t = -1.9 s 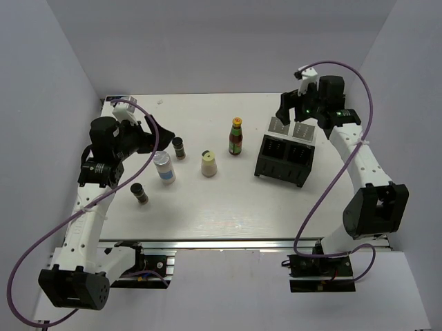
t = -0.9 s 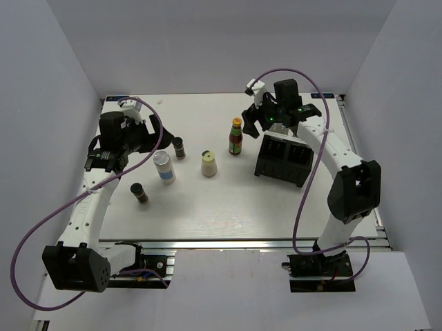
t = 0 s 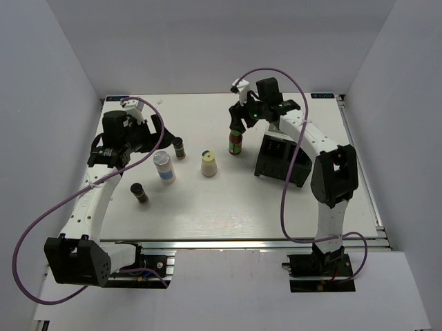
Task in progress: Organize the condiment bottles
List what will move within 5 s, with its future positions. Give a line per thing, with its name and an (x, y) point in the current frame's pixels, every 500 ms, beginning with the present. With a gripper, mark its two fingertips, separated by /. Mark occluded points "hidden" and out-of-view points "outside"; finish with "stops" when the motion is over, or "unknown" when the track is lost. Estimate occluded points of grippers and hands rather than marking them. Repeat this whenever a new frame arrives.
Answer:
red sauce bottle with yellow cap: (235, 137) (235, 137) (235, 137) (235, 134) (239, 120) (256, 109) (282, 104) (303, 109) (306, 119) (304, 129) (305, 130)
robot's left gripper: (155, 141)/(174, 137) (155, 142)/(174, 138) (155, 142)/(174, 139) (155, 142)/(174, 139) (154, 142)/(174, 139) (155, 144)/(174, 140) (157, 141)/(176, 138) (160, 141)/(178, 138) (163, 140)/(180, 136) (169, 132)/(186, 129) (170, 122)/(190, 120)
robot's right gripper: (231, 127)/(240, 117) (231, 126)/(237, 120) (231, 125)/(236, 120) (231, 122)/(236, 118) (233, 106)/(239, 101) (251, 89)/(258, 84) (279, 82)/(288, 78) (301, 91)/(310, 89) (303, 103)/(311, 101) (301, 121)/(309, 118) (300, 121)/(313, 117)

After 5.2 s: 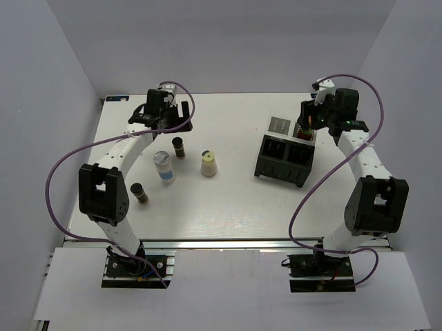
small black-capped spice jar: (179, 148) (179, 148) (179, 148) (179, 148) (183, 138) (223, 108) (259, 105) (277, 110) (278, 116) (275, 119) (276, 125)
robot's left gripper: (171, 128)/(191, 126) (167, 132)/(187, 132) (169, 144)/(185, 144) (173, 143)/(183, 142) (176, 134)/(187, 134) (215, 102)/(226, 103) (250, 99)/(259, 100) (268, 103)/(277, 104) (269, 109)/(278, 111) (268, 111)/(277, 113) (269, 117)/(278, 119)
robot's right gripper: (299, 120)/(314, 115) (298, 114)/(318, 106) (297, 109)/(317, 100) (297, 109)/(317, 100) (297, 109)/(317, 100) (295, 109)/(314, 100) (294, 116)/(313, 107) (293, 120)/(313, 111) stops

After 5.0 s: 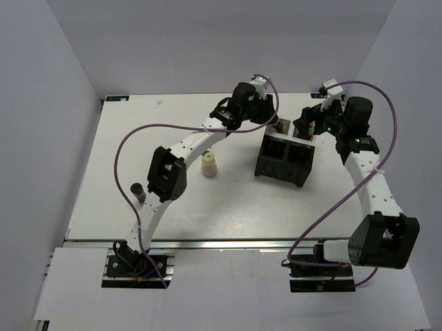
robot's left gripper: (269, 116)/(278, 118) (267, 116)/(281, 120) (263, 104)/(272, 106) (180, 77)/(202, 77) (143, 116)/(170, 113) (126, 111)/(154, 105) (132, 110)/(160, 106) (133, 111)/(161, 107) stops
robot's right gripper: (294, 121)/(314, 112) (294, 123)/(314, 113) (292, 121)/(311, 109) (248, 147)/(252, 123) (190, 191)/(183, 170) (167, 203)/(164, 183) (149, 203)/(149, 182) (141, 199)/(143, 179) (136, 197)/(138, 179) (134, 196)/(135, 181) (132, 196)/(133, 182)

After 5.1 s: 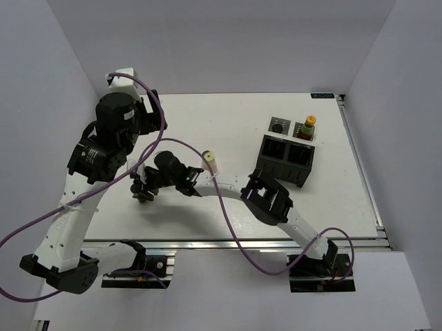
small black-capped spice jar: (139, 194) (139, 194) (146, 200) (175, 188) (218, 148) (266, 107) (284, 109) (286, 114) (285, 119) (284, 124) (284, 128)
robot's left gripper: (133, 114)/(162, 111) (133, 114)/(162, 111) (133, 111)/(161, 108) (136, 105)/(164, 101) (151, 94)/(178, 91) (174, 109)/(197, 107) (180, 115)/(202, 113) stops
robot's right gripper: (132, 196)/(133, 182) (133, 196)/(133, 185) (139, 202)/(138, 192) (168, 196)/(166, 183) (210, 140)/(214, 129) (264, 99)/(272, 92) (281, 101)/(289, 94) (281, 105)/(289, 98) (279, 109)/(287, 102) (278, 115)/(285, 108) (278, 122)/(286, 115)

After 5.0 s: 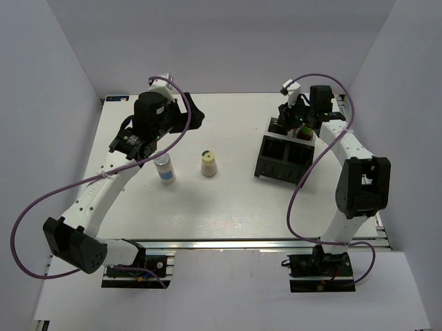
cream bottle with pale yellow cap: (209, 164) (209, 164) (209, 164) (209, 164) (209, 164) (209, 164) (210, 165) (230, 144) (263, 132) (273, 141) (275, 148)
robot's left gripper: (181, 117)/(203, 115) (183, 118)/(205, 116) (180, 125)/(202, 122) (167, 128)/(190, 125) (162, 132)/(185, 127) (162, 134)/(185, 130) (161, 134)/(185, 130) (161, 140)/(185, 136) (164, 138)/(187, 135) (166, 138)/(189, 135) (166, 141)/(189, 138)
robot's right gripper: (278, 122)/(285, 115) (272, 124)/(285, 112) (235, 153)/(237, 134) (211, 172)/(216, 154) (200, 166)/(205, 151) (201, 164)/(204, 153) (203, 166)/(206, 155) (221, 144)/(224, 133) (260, 130)/(266, 120) (269, 138)/(276, 129) (271, 146)/(278, 137)

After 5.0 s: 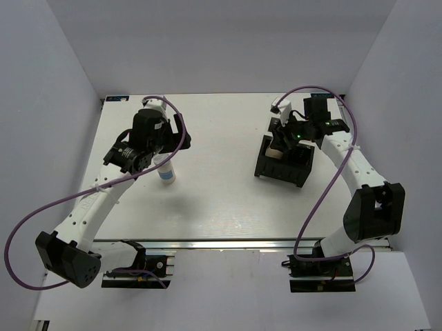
white shaker with blue label: (164, 168) (164, 168) (164, 168) (164, 168) (164, 168) (164, 168) (171, 168) (215, 140) (251, 132) (285, 136) (294, 141)
robot's left gripper: (166, 141)/(189, 137) (162, 145)/(186, 142) (159, 154)/(182, 150) (153, 159)/(177, 155) (148, 162)/(171, 158) (154, 165)/(172, 161) (160, 164)/(175, 161) (201, 132)/(216, 133) (246, 119)/(260, 122) (279, 123)/(291, 127) (286, 128)/(298, 131)
robot's right gripper: (271, 146)/(278, 137) (269, 148)/(277, 137) (263, 142)/(269, 130) (260, 147)/(265, 135) (260, 149)/(265, 136) (260, 149)/(266, 137) (260, 150)/(267, 136) (265, 128)/(276, 118) (314, 107)/(314, 107) (317, 122)/(317, 122) (317, 127)/(317, 127)

